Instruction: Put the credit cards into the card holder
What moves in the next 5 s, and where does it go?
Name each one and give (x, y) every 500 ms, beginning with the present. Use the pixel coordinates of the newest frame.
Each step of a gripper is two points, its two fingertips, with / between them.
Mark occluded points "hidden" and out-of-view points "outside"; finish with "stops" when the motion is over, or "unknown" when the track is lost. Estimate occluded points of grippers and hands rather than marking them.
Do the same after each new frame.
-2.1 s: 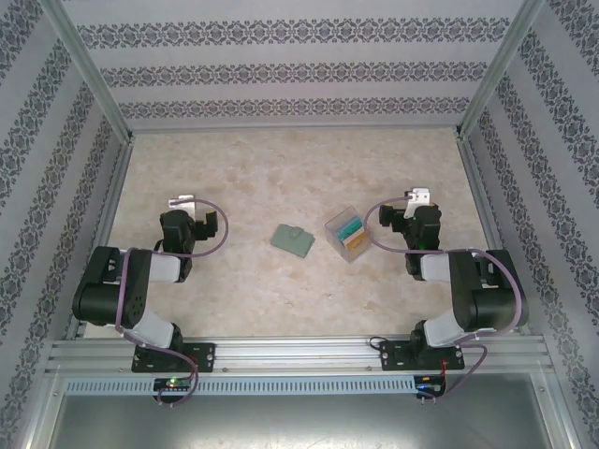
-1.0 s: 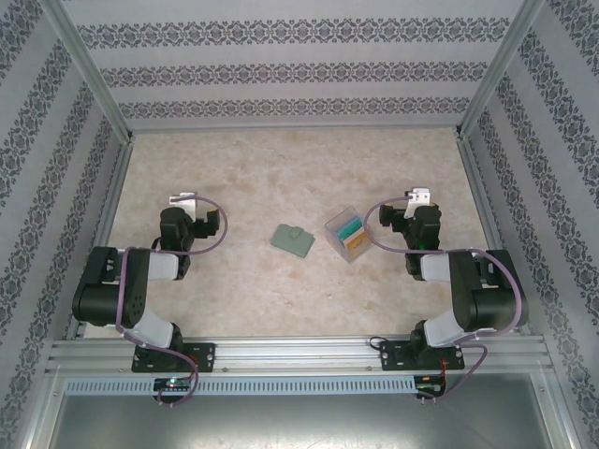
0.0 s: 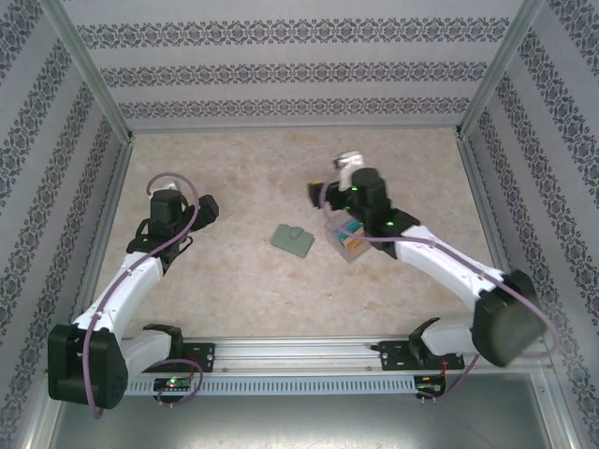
green card holder wallet: (292, 240) (292, 241) (292, 241) (292, 242) (291, 244) (290, 247) (289, 246) (285, 241) (277, 224) (264, 212) (259, 209)
robot's left gripper: (179, 217)/(208, 203) (188, 217)/(217, 206) (188, 213)/(217, 202) (187, 216)/(217, 204) (189, 219)/(218, 207) (188, 219)/(217, 207) (186, 216)/(216, 205) (188, 216)/(217, 205) (207, 220)/(231, 205) (234, 218)/(250, 203) (246, 206)/(253, 200)
robot's right gripper: (317, 182)/(350, 174) (290, 224)/(309, 208) (287, 239)/(304, 229) (290, 240)/(306, 231) (284, 250)/(306, 231) (286, 253)/(305, 231) (297, 264)/(307, 238) (295, 256)/(302, 237) (281, 239)/(296, 229) (260, 226)/(276, 222) (251, 222)/(267, 219)

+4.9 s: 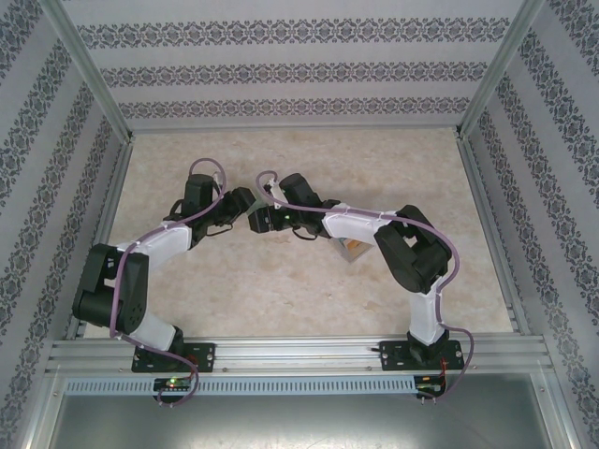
green card holder wallet: (259, 209) (258, 210) (261, 212) (264, 213) (269, 214) (280, 213) (282, 219) (290, 210) (295, 205) (297, 204) (300, 205)
robot's left gripper: (245, 207)/(254, 199) (249, 207)/(251, 206) (254, 205)/(256, 204) (257, 205)/(258, 204) (258, 208)/(262, 206) (259, 220)/(269, 215) (258, 222)/(268, 216) (255, 222)/(266, 217) (262, 213)/(272, 208) (273, 207)/(278, 204) (284, 201)/(284, 201)
robot's right gripper: (251, 223)/(267, 219) (260, 224)/(280, 220) (279, 207)/(295, 207) (273, 210)/(279, 210) (287, 212)/(287, 212) (287, 209)/(287, 209) (288, 213)/(288, 213) (317, 207)/(317, 207) (326, 201)/(327, 202) stops

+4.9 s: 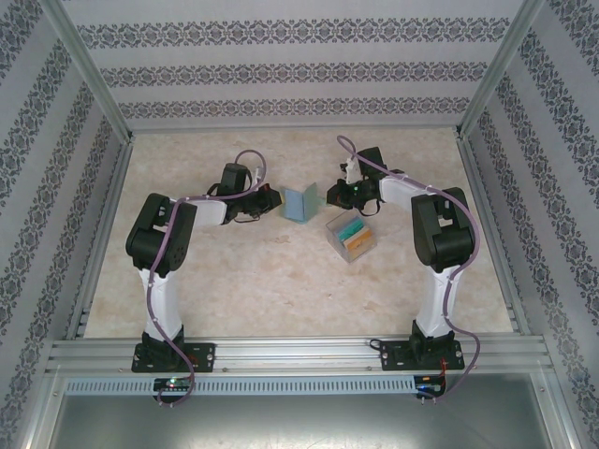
green card holder wallet: (299, 204) (302, 208) (305, 211) (305, 214) (301, 215) stops
robot's left gripper: (282, 202)/(283, 202) (287, 195)/(287, 195) (276, 195)/(277, 195) (285, 210)/(285, 210) (277, 213)/(277, 212) (274, 214)/(275, 214) (272, 214)/(272, 214) (272, 214)/(272, 214) (272, 214)/(272, 214) (272, 213)/(273, 213) (261, 217)/(268, 214)
robot's right gripper: (328, 202)/(329, 203) (320, 199)/(326, 201) (317, 199)/(327, 203) (314, 182)/(325, 187) (296, 196)/(310, 203) (298, 201)/(311, 208) (299, 205)/(314, 211) (300, 207)/(315, 213) (296, 206)/(311, 212) (278, 199)/(290, 207) (275, 203)/(287, 211)

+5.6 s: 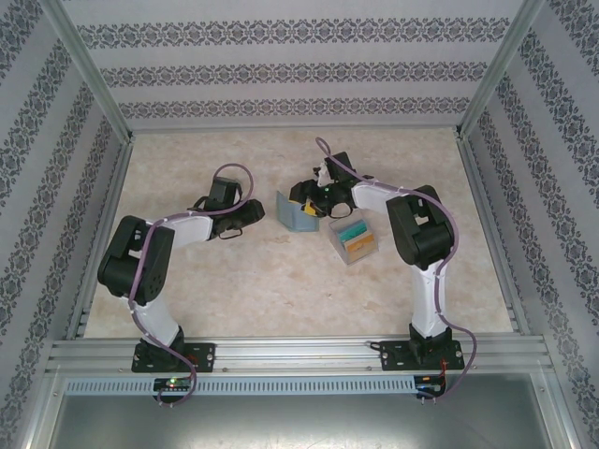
robot's left gripper: (248, 217)/(260, 212) (245, 213)/(258, 207) (242, 205)/(256, 199) (247, 196)/(261, 190) (250, 194)/(264, 187) (251, 193)/(264, 187) (260, 201)/(264, 198) (267, 201)/(270, 199) (267, 210)/(269, 208) (265, 215)/(268, 213) (265, 214)/(267, 213)
robot's right gripper: (289, 201)/(301, 210) (274, 207)/(291, 212) (271, 215)/(289, 215) (282, 190)/(299, 193) (291, 206)/(305, 207) (280, 218)/(304, 212) (280, 218)/(306, 213) (277, 214)/(303, 213) (277, 213)/(303, 212) (280, 203)/(306, 203) (342, 190)/(371, 172)

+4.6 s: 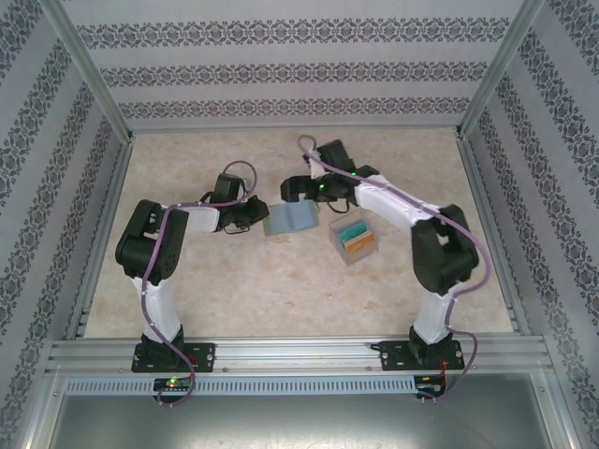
clear plastic box with cards: (353, 237) (353, 237) hidden hidden (359, 218) (360, 218) (360, 217) (360, 217) (360, 217) (359, 217) (355, 216)
robot's right gripper: (285, 194)/(311, 194) (354, 191)/(385, 175) (338, 242)/(370, 233) (346, 257)/(367, 232) (372, 234)/(397, 213) (357, 212)/(390, 202) (342, 193)/(371, 207) (332, 197)/(360, 211) (331, 201)/(360, 213) (331, 203)/(361, 214) (328, 205)/(355, 215)

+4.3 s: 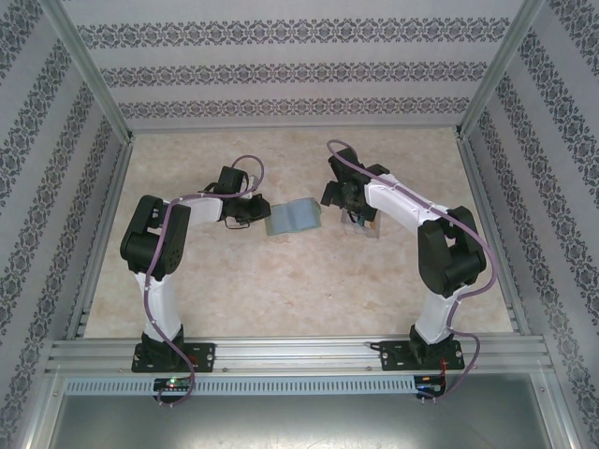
clear plastic box with cards: (360, 217) (357, 217) (353, 216) (351, 216) (349, 216) (348, 216) (347, 216) (347, 215) (346, 214) (344, 213) (340, 210)
robot's right gripper: (333, 202)/(363, 213) (330, 206)/(359, 217) (328, 204)/(352, 213) (331, 204)/(349, 211) (335, 205)/(345, 209) (335, 203)/(344, 206) (332, 203)/(354, 211) (328, 200)/(352, 206) (323, 205)/(345, 209) (323, 202)/(342, 206) (326, 202)/(337, 204)

